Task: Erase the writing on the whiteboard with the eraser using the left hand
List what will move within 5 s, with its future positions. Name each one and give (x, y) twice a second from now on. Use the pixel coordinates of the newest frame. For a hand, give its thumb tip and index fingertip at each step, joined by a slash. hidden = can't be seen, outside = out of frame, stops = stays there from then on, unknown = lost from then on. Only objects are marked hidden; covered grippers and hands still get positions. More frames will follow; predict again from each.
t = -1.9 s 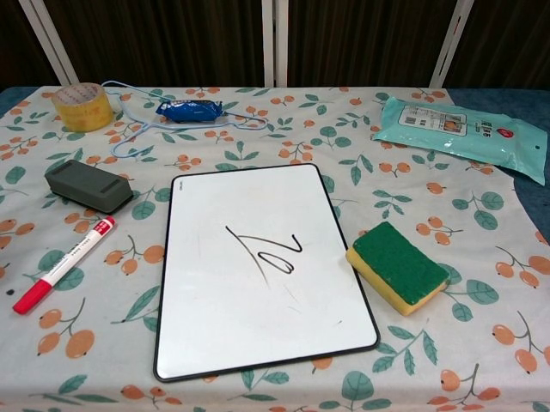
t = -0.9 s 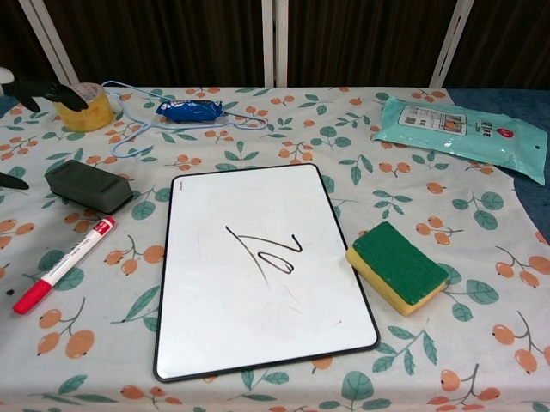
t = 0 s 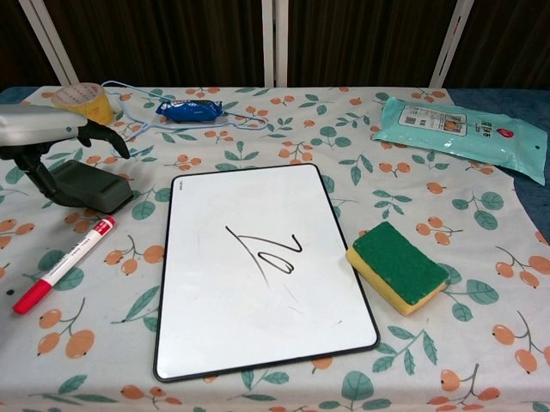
dark gray whiteboard eraser: (88, 186) (88, 186) (89, 185) (96, 178) (130, 182) (166, 257) (210, 284) (237, 284) (253, 261) (251, 227) (264, 216)
left robot hand: (84, 204)/(128, 157) (87, 202)/(120, 169) (87, 197)/(112, 174) (94, 191)/(115, 166) (126, 199)/(151, 168) (160, 280)/(189, 243) (205, 308)/(233, 267) (234, 306)/(262, 268) (251, 283)/(276, 246) (249, 247)/(272, 213) (265, 235)/(285, 202)

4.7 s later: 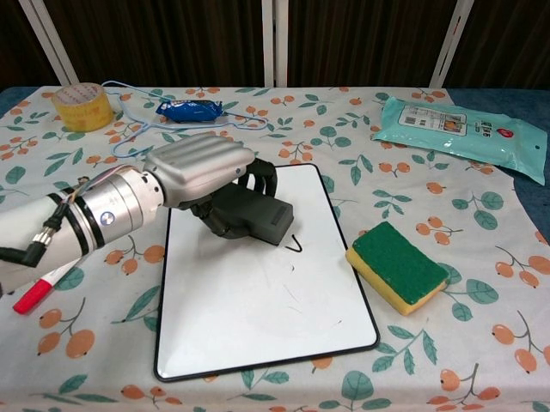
dark gray whiteboard eraser: (248, 213) (275, 219) (294, 255) (303, 307) (292, 273) (236, 221) (216, 208) (221, 260) (223, 267) (231, 242) (222, 206)
left robot hand: (247, 232)/(269, 199) (277, 237)/(296, 204) (295, 276)/(317, 239) (301, 330)/(329, 289) (291, 295)/(316, 257) (238, 239)/(255, 205) (219, 226)/(235, 192) (222, 282)/(245, 244) (224, 290)/(247, 253) (235, 262)/(253, 227) (228, 224)/(241, 191)

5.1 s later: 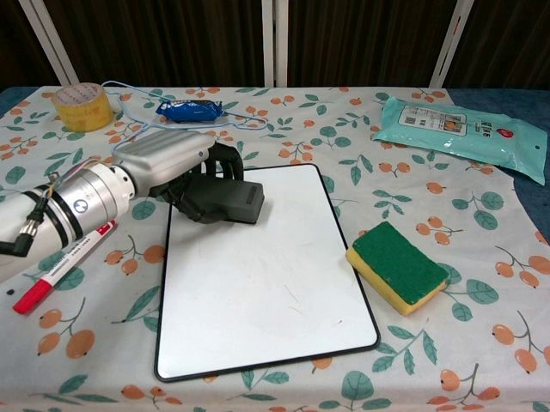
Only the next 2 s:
dark gray whiteboard eraser: (219, 198) (176, 130) (106, 149) (91, 176) (91, 174)
left robot hand: (225, 215)/(238, 184) (183, 145)/(189, 114) (113, 162)/(121, 133) (90, 185)/(107, 144) (63, 167)/(88, 79)

